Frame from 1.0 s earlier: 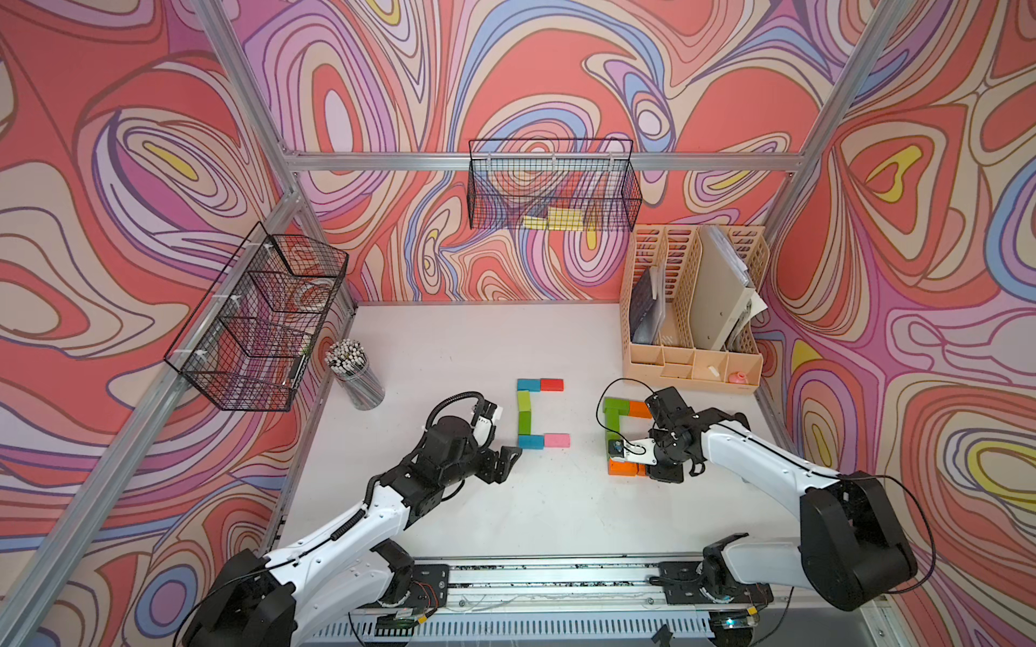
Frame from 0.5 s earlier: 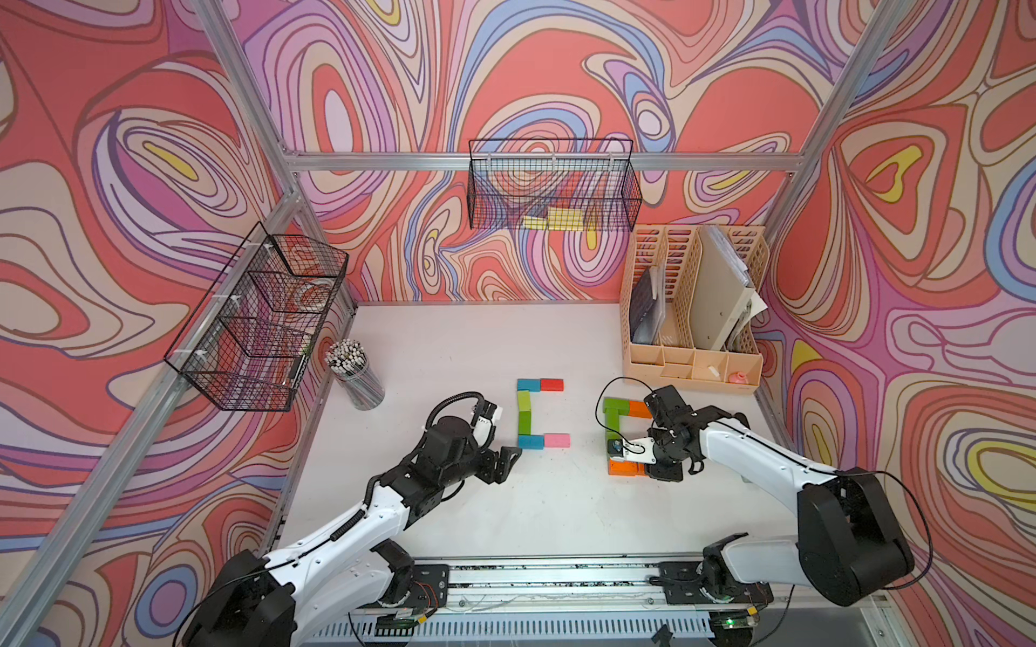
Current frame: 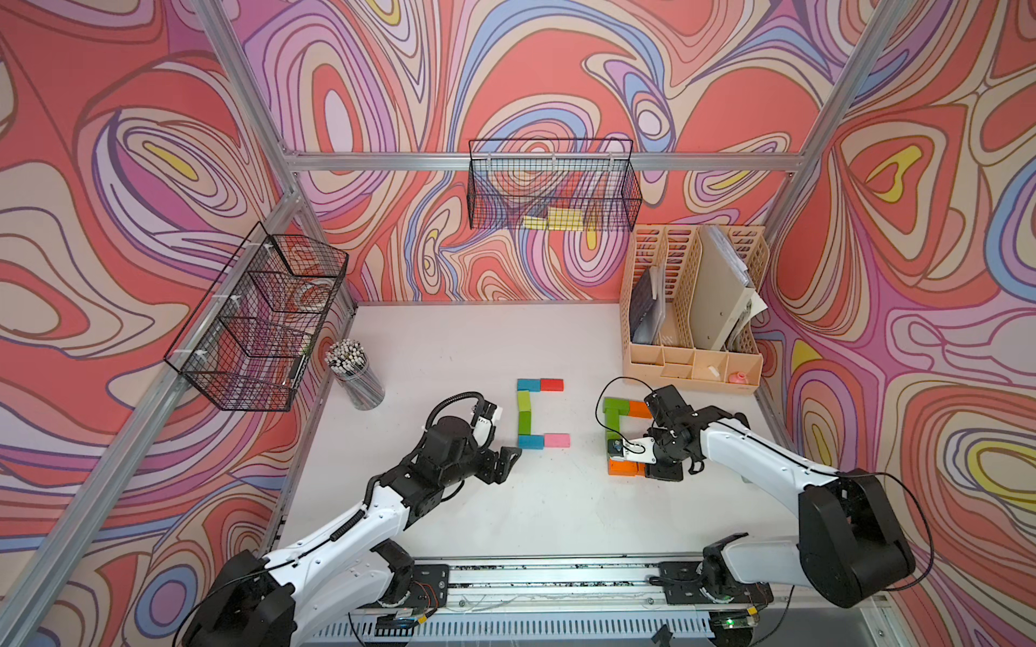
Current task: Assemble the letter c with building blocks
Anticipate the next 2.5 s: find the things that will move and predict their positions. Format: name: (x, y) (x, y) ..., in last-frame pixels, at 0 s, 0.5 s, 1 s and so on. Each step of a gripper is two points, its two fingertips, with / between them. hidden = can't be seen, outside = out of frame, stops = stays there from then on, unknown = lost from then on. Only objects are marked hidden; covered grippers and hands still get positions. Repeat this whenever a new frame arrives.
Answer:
robot's left gripper: (494, 438)/(520, 452) (493, 436)/(519, 450) (457, 411)/(491, 421) (402, 415)/(438, 417) (401, 407)/(434, 407) (398, 389)/(437, 388)
robot's right gripper: (649, 477)/(648, 456) (642, 442)/(655, 416) (646, 397)/(675, 392) (665, 384)/(695, 386) (660, 382)/(691, 385) (649, 373)/(686, 374)

